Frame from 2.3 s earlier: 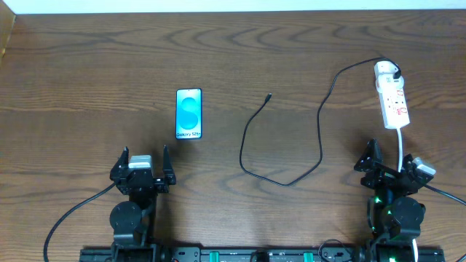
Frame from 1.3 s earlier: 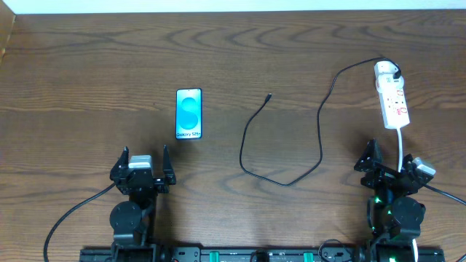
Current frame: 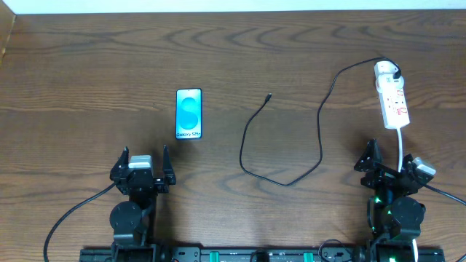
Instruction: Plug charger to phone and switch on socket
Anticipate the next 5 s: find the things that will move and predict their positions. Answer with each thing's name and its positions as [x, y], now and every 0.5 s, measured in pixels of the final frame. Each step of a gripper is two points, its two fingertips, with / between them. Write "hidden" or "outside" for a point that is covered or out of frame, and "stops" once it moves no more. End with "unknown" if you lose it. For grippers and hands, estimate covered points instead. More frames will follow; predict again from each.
robot's left gripper: [129, 148]/[165, 148] [129, 148]/[165, 148] [129, 148]/[165, 148] [129, 148]/[165, 148] [129, 148]/[165, 148] [129, 148]/[165, 148] [124, 141]/[161, 140] [124, 120]/[162, 120] [132, 100]/[169, 99] [147, 97]/[182, 95] [162, 107]/[194, 100]
robot's right gripper: [372, 141]/[403, 155] [372, 141]/[403, 155] [372, 141]/[403, 155] [372, 141]/[403, 155] [373, 141]/[404, 155] [361, 141]/[396, 148] [361, 123]/[398, 129] [361, 98]/[397, 102] [354, 83]/[388, 84] [332, 71]/[363, 68] [329, 71]/[360, 67]

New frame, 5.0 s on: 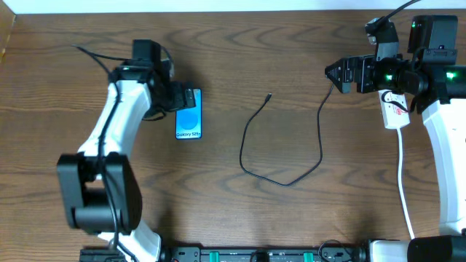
blue-screen smartphone: [189, 114] [189, 114] [190, 114] [191, 114] [190, 114] [190, 115] [190, 115] [194, 111] [212, 112] [226, 111] [226, 104]
robot's left gripper: [162, 107]/[194, 100] [174, 116]/[204, 111] [177, 114]/[207, 110] [177, 114]/[207, 110] [178, 115]/[203, 112] [179, 115]/[202, 112] [179, 115]/[202, 112] [183, 109]/[206, 102] [206, 114]/[224, 100] [223, 118]/[234, 96] [226, 115]/[231, 89]

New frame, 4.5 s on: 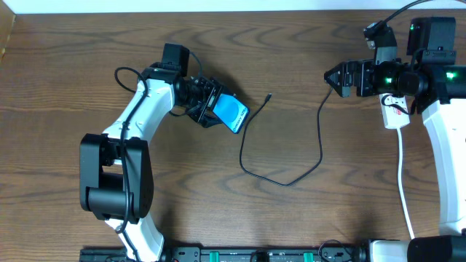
blue-screen smartphone: [226, 111] [226, 104] [232, 100] stops
robot's left gripper: [223, 118]/[234, 96] [226, 115]/[231, 89] [230, 114]/[232, 88] [231, 114]/[233, 87] [231, 114]/[233, 87] [231, 114]/[233, 87] [229, 114]/[230, 88] stops
robot's right gripper: [328, 76]/[359, 73] [328, 76]/[359, 73] [328, 76]/[359, 73] [328, 75]/[359, 73] [328, 75]/[359, 73] [327, 72]/[355, 74] [289, 66]/[308, 74] [242, 80]/[260, 85] [227, 97]/[240, 99] [230, 98]/[235, 98] [233, 98]/[233, 98]

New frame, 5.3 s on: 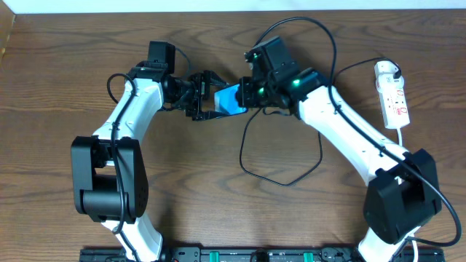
blue-screen smartphone: [232, 100] [257, 75] [253, 57] [248, 40] [242, 27] [237, 24] [233, 27] [229, 32] [229, 35] [226, 37] [225, 39]
robot's left gripper: [227, 113]/[229, 86] [228, 93]/[230, 66] [225, 79]/[229, 53] [216, 69]/[218, 44] [215, 59]/[218, 35] [214, 46]/[214, 21] [214, 42]/[211, 21] [224, 42]/[222, 25] [224, 41]/[222, 25] [224, 35]/[223, 30] [224, 34]/[224, 32]
robot's right gripper: [238, 94]/[238, 94] [265, 71]/[265, 71] [263, 52]/[263, 52] [262, 39]/[262, 39] [257, 27]/[257, 27] [249, 26]/[249, 26] [246, 28]/[246, 28] [243, 34]/[243, 34] [242, 35]/[242, 35] [238, 38]/[238, 38] [238, 38]/[239, 41]

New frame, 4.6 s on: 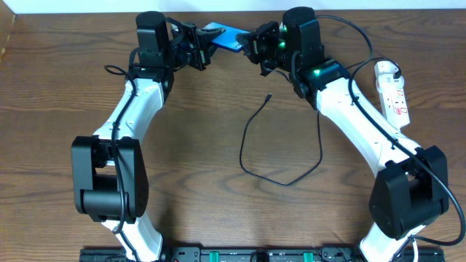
blue-screen smartphone: [226, 37] [224, 40] [217, 50] [206, 65] [203, 69] [203, 70] [203, 69] [203, 68] [202, 63] [201, 49] [201, 48]
robot's left gripper: [224, 33]/[224, 31] [224, 34]/[224, 33] [218, 38]/[218, 37] [204, 59]/[204, 58] [204, 61]/[204, 60] [204, 61]/[204, 60] [204, 61]/[204, 60] [204, 61]/[204, 60] [204, 52]/[204, 51] [204, 40]/[204, 39] [204, 39]/[204, 38]
robot's right gripper: [238, 38]/[238, 38] [238, 39]/[239, 44] [250, 40]/[257, 59] [275, 61]/[293, 73] [256, 94]/[269, 98] [253, 104]/[259, 107] [256, 103]/[256, 103] [257, 100]/[257, 100] [259, 91]/[259, 91] [233, 109]/[233, 109] [228, 106]/[228, 106]

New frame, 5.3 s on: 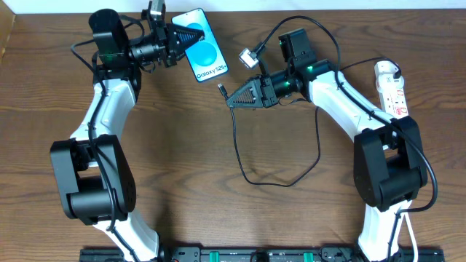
blue-screen smartphone: [200, 45] [207, 46] stops
robot's left gripper: [203, 35]/[203, 35] [210, 36]/[210, 35] [210, 36]/[210, 35] [210, 35]/[210, 34] [210, 35]/[210, 34] [210, 35]/[210, 34] [212, 35]/[212, 35] stops

